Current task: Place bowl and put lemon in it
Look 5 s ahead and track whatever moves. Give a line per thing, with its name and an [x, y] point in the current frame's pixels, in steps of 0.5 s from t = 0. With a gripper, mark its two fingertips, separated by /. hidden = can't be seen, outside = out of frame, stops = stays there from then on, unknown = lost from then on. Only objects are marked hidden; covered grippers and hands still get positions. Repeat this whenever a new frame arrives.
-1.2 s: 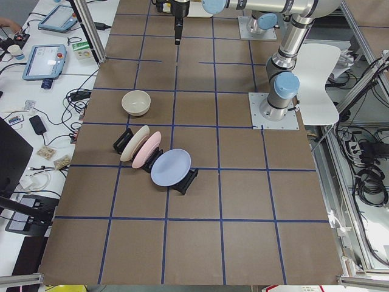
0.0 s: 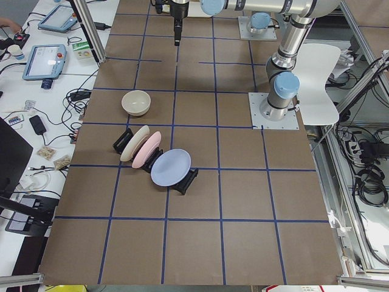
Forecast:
cream bowl: [136, 103] [136, 103] [136, 103] [136, 103] [136, 103] [139, 94] [143, 80] [148, 67] [161, 60] [172, 56] [172, 57]
right gripper: [177, 46]/[177, 43] [160, 74]/[160, 70] [144, 100]/[144, 96] [137, 115]/[138, 109] [134, 121]/[135, 114] [136, 111]/[137, 106] [141, 95]/[142, 91] [148, 79]/[148, 76] [161, 71]/[161, 69] [172, 66]/[172, 64] [171, 67]/[171, 64]

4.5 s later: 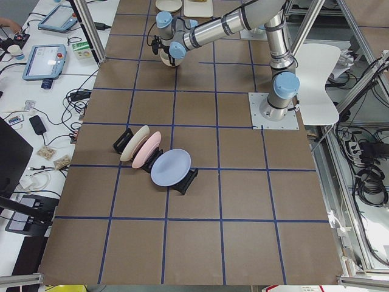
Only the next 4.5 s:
right gripper: [173, 66]/[173, 64] [171, 67]/[171, 64] [169, 67]/[169, 64] [170, 65]/[170, 62] [174, 61]/[174, 57] [177, 57]/[177, 53] [178, 53]/[178, 50] stops

